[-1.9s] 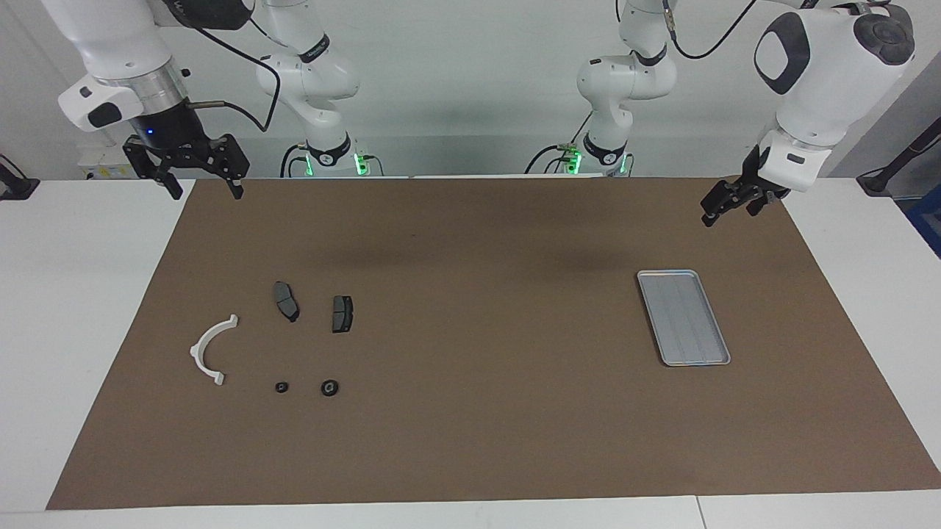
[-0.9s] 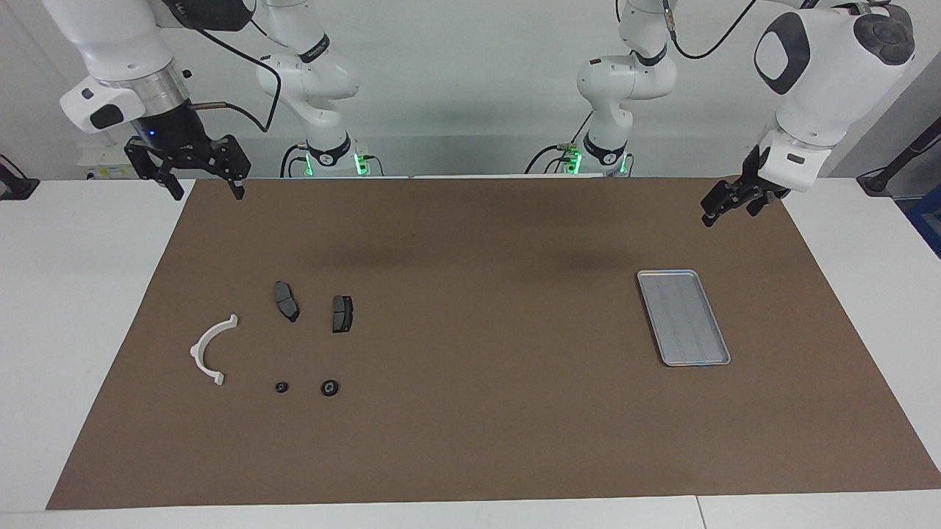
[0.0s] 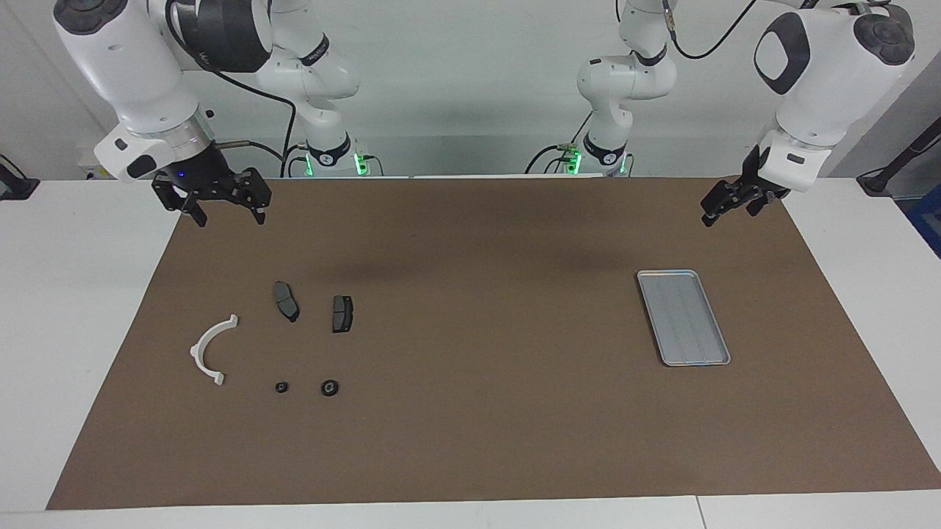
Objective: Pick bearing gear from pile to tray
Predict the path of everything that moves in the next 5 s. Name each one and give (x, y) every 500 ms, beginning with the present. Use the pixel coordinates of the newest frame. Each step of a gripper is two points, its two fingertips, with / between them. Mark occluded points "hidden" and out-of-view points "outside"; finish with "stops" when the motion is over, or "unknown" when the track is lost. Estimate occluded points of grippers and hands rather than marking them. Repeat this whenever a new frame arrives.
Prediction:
robot's right gripper: (205, 222)/(259, 220) (207, 223)/(261, 221) (218, 227)/(273, 223) (232, 245)/(285, 240) (249, 295)/(299, 291) (285, 340)/(332, 336) (283, 367)/(328, 366) (293, 372)/(337, 374) (297, 381)/(340, 384) (301, 385)/(340, 388) (309, 382)/(345, 386)

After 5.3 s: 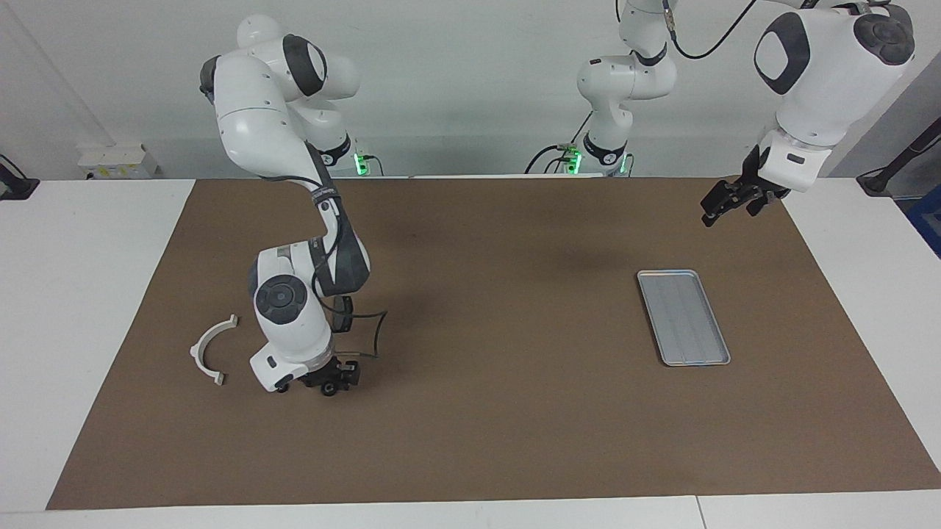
larger black bearing gear: (329, 388) (330, 388) (354, 377) (385, 363) (479, 327) (520, 314) stops
robot's right gripper: (310, 383)/(345, 386) (320, 386)/(336, 388) (320, 386)/(336, 388) (376, 361)/(392, 365) (476, 318)/(490, 326) (515, 310)/(527, 319) (515, 314)/(527, 323) (515, 313)/(529, 324) (502, 308)/(534, 331) (443, 292)/(483, 313) (351, 300)/(398, 309)

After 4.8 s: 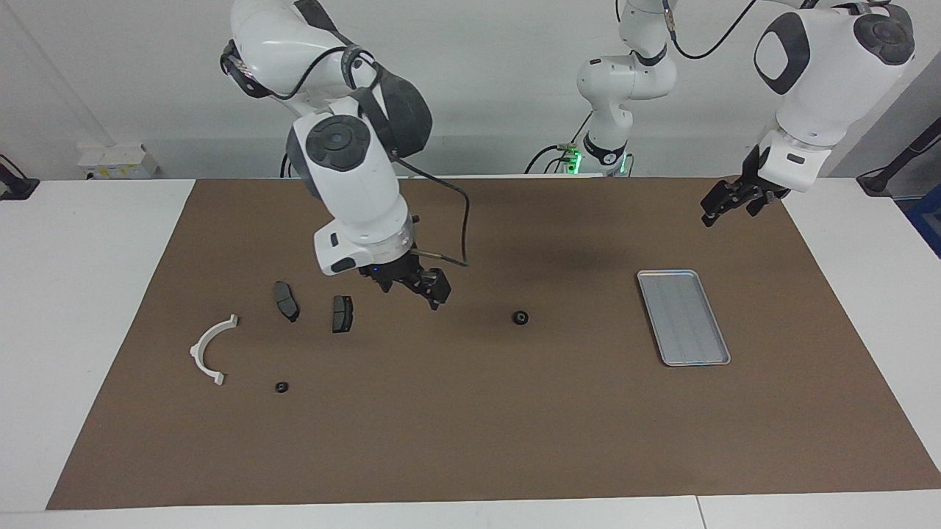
larger black bearing gear: (520, 317) (520, 317) (520, 317) (520, 317) (520, 317) (520, 317) (520, 317) (520, 317) (520, 317) (523, 317) (618, 297)
robot's left gripper: (710, 222)/(751, 211) (710, 222)/(751, 211) (689, 222)/(732, 213) (614, 250)/(652, 238) (538, 291)/(573, 275) (508, 316)/(540, 299) (512, 323)/(538, 309) (512, 325)/(537, 311) (512, 327)/(531, 316) (519, 324)/(530, 317) (617, 304)/(630, 298)
robot's right gripper: (394, 289)/(437, 305) (301, 319)/(351, 320) (258, 358)/(308, 356) (249, 377)/(296, 377) (251, 384)/(296, 385) (256, 381)/(300, 383) (262, 380)/(301, 382) (262, 381)/(297, 383) (266, 382)/(294, 383) (267, 383)/(285, 384) (267, 382)/(278, 383)

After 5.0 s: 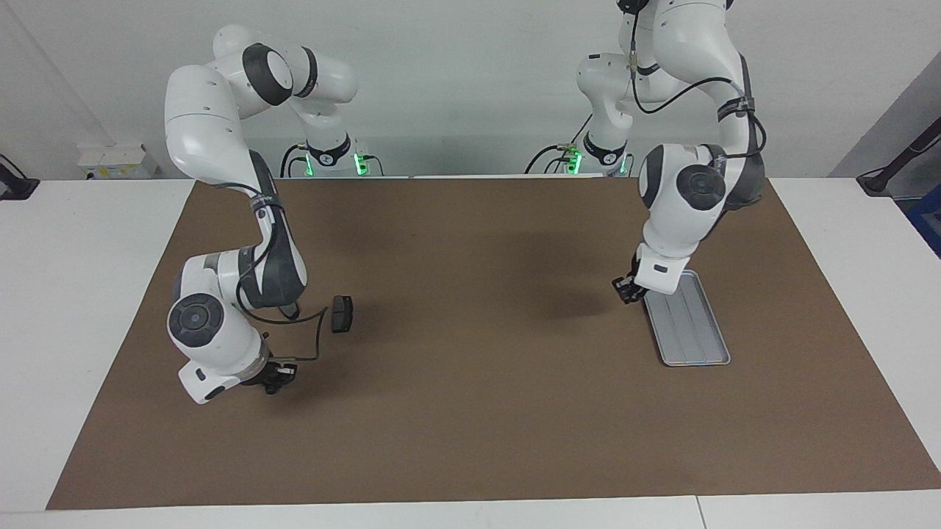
larger black bearing gear: (628, 295) (676, 290) stops
smaller black bearing gear: (272, 388) (273, 387) (304, 362) (382, 325) (467, 299) (514, 296) (527, 302) stops
robot's left gripper: (626, 301)/(640, 295) (676, 295)/(690, 291) (672, 297)/(686, 296) (670, 295)/(684, 294) (671, 297)/(685, 296) (669, 297)/(683, 296) (661, 297)/(693, 294) (666, 301)/(702, 296) (654, 296)/(691, 288) (623, 293)/(659, 282) (539, 297)/(573, 281)
robot's right gripper: (267, 382)/(278, 383) (268, 382)/(278, 382) (297, 356)/(308, 358) (377, 318)/(386, 321) (465, 292)/(474, 297) (514, 292)/(521, 298) (526, 298)/(533, 303) (527, 302)/(534, 307) (516, 298)/(542, 318) (473, 292)/(512, 311) (355, 265)/(409, 265)

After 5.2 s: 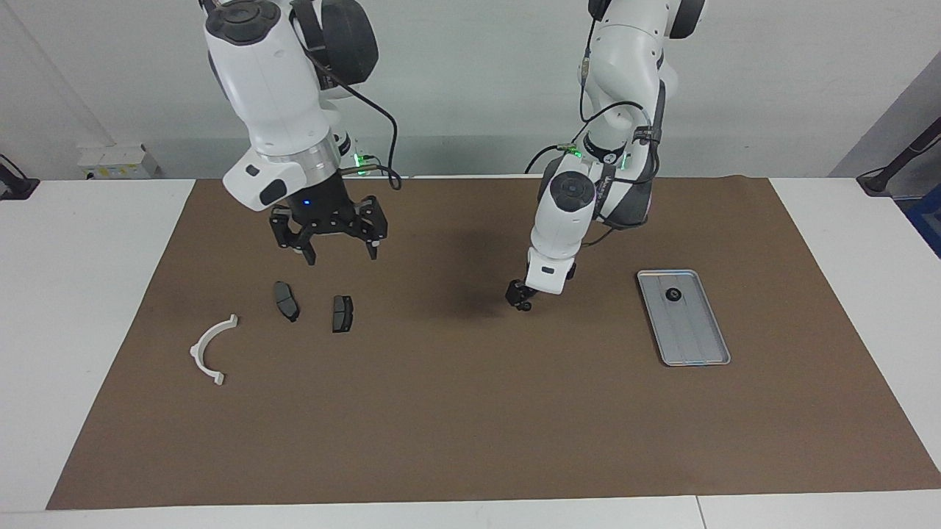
smaller black bearing gear: (526, 306) (526, 306) (526, 306) (526, 306) (527, 306) (576, 307) (656, 309) (683, 320) stops
robot's left gripper: (520, 308)/(553, 291) (520, 318)/(547, 306) (517, 316)/(542, 306) (513, 314)/(538, 305) (519, 312)/(530, 309) (574, 310)/(583, 307) (665, 310)/(675, 308) (685, 322)/(694, 320) (680, 328)/(689, 326) (674, 329)/(696, 325) (688, 314)/(726, 307)
robot's right gripper: (315, 260)/(372, 256) (242, 246)/(300, 239) (205, 229)/(264, 224) (192, 225)/(250, 222) stops

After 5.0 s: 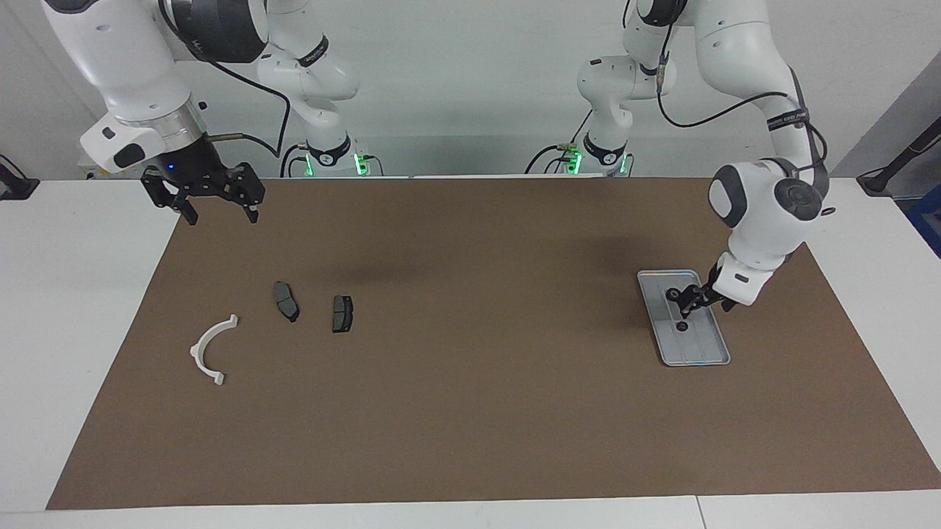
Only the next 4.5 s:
robot's left gripper: (686, 316)/(724, 309) (720, 261)/(766, 258) (727, 235)/(775, 234) (730, 234)/(779, 232) (719, 234)/(767, 233) (711, 234)/(760, 233) (711, 231)/(760, 231) (706, 220)/(754, 219) (709, 223)/(758, 221) (706, 215)/(752, 212)

